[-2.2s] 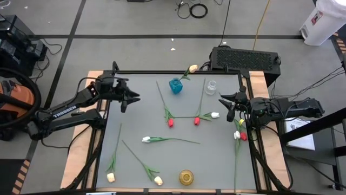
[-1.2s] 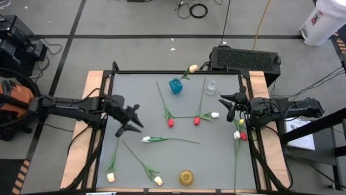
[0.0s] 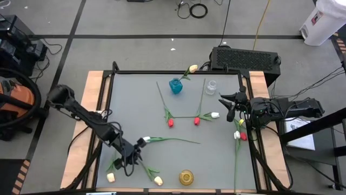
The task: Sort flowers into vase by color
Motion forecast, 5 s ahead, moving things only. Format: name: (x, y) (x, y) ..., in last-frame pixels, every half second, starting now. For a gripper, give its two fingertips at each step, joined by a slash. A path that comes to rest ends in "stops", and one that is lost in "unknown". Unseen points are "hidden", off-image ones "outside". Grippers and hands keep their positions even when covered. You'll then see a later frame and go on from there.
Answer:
robot's left gripper: (142, 160)/(138, 164) (146, 163)/(142, 167) (147, 164)/(143, 168) (148, 163)/(145, 167) (147, 165)/(144, 168) stops

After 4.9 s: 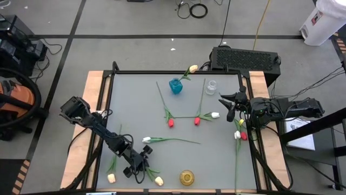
cream tulip: (146, 166) (145, 166) (142, 163) (146, 152) (161, 122) (162, 103) (161, 89) (157, 80) (153, 72) (156, 63) (165, 57)
robot's left gripper: (148, 166)/(145, 170) (147, 167)/(146, 168) (144, 165)/(144, 165) (149, 151)/(149, 152) (162, 121)/(162, 122) (165, 100)/(165, 101) (164, 88)/(164, 89) (160, 86)/(160, 87) (154, 75)/(155, 76) (157, 64)/(157, 64) (167, 59)/(167, 59)
robot's right gripper: (219, 100)/(220, 97) (219, 100)/(220, 97) (219, 100)/(220, 97) (219, 100)/(220, 97) (219, 100)/(220, 97) (219, 100)/(220, 97) (219, 100)/(220, 97) (219, 100)/(220, 97) (218, 100)/(220, 97) (215, 100)/(217, 97) (210, 101)/(212, 98)

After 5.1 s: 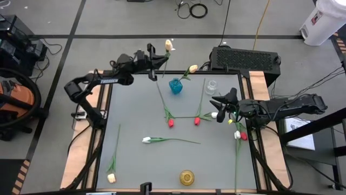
cream tulip: (167, 56) (170, 56) (173, 58) (174, 57) (176, 57) (178, 58) (181, 59) (183, 60) (184, 61) (185, 66) (185, 72)
robot's left gripper: (168, 57)/(168, 58) (171, 58)/(171, 58) (174, 60)/(174, 61) (175, 57)/(175, 57) (177, 59)/(177, 60) (179, 57)/(179, 58) (182, 61)/(183, 61) (184, 62)/(184, 63) (184, 62)/(184, 63) (184, 61)/(185, 66) (185, 66)/(186, 71)

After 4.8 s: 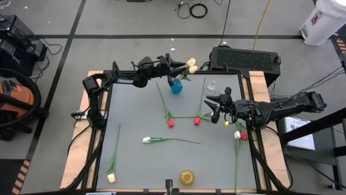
robot's left gripper: (185, 65)/(186, 69) (183, 65)/(183, 70) (176, 77)/(175, 82) (175, 102)/(173, 107) (173, 128)/(170, 132) (160, 157)/(155, 161) (141, 169)/(135, 172) (124, 172)/(119, 174) (115, 175)/(110, 177) (112, 177)/(107, 178) (115, 176)/(110, 177)

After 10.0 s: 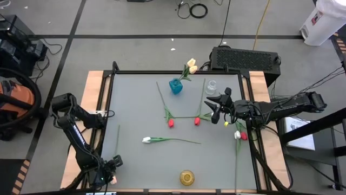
cream tulip: (115, 159) (109, 159) (110, 160) (113, 165) (120, 172) (133, 168) (147, 157) (153, 129) (160, 101) (159, 79) (154, 60)
robot's left gripper: (114, 172)/(109, 174) (112, 172)/(111, 172) (113, 172)/(113, 172) (118, 179)/(118, 179) (122, 189)/(122, 189) (133, 188)/(133, 188) (155, 168)/(155, 168) (164, 135)/(164, 135) (164, 99)/(164, 99) (162, 71)/(162, 71) (153, 51)/(153, 51)

